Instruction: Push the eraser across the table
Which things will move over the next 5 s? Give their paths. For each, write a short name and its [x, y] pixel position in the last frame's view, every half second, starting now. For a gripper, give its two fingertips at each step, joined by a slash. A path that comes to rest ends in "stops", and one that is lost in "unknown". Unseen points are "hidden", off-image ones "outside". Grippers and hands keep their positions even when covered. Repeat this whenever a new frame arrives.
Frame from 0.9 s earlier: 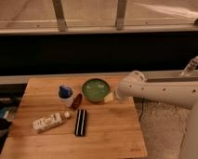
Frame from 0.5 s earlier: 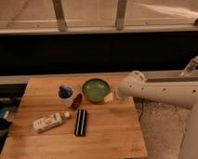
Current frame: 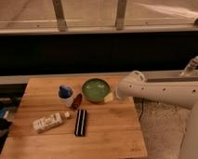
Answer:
black eraser with white stripes: [81, 123] [81, 123] [81, 123] [81, 123] [81, 123] [81, 123] [80, 124] [75, 126] [70, 130] [67, 132] [65, 133]
plastic bottle with white label: [50, 122] [50, 122] [50, 122] [50, 122] [50, 122] [50, 122] [50, 122] [46, 123] [40, 125] [37, 126] [35, 126]
robot's right gripper: [105, 101]/[124, 98] [105, 101]/[124, 98] [110, 100]/[120, 99] [111, 104]/[112, 104] [102, 113]/[103, 113] [95, 114]/[96, 113] [89, 117]/[90, 116] [79, 119]/[80, 119] [71, 122]/[72, 121] [66, 125]/[67, 124] [68, 121]/[69, 120]

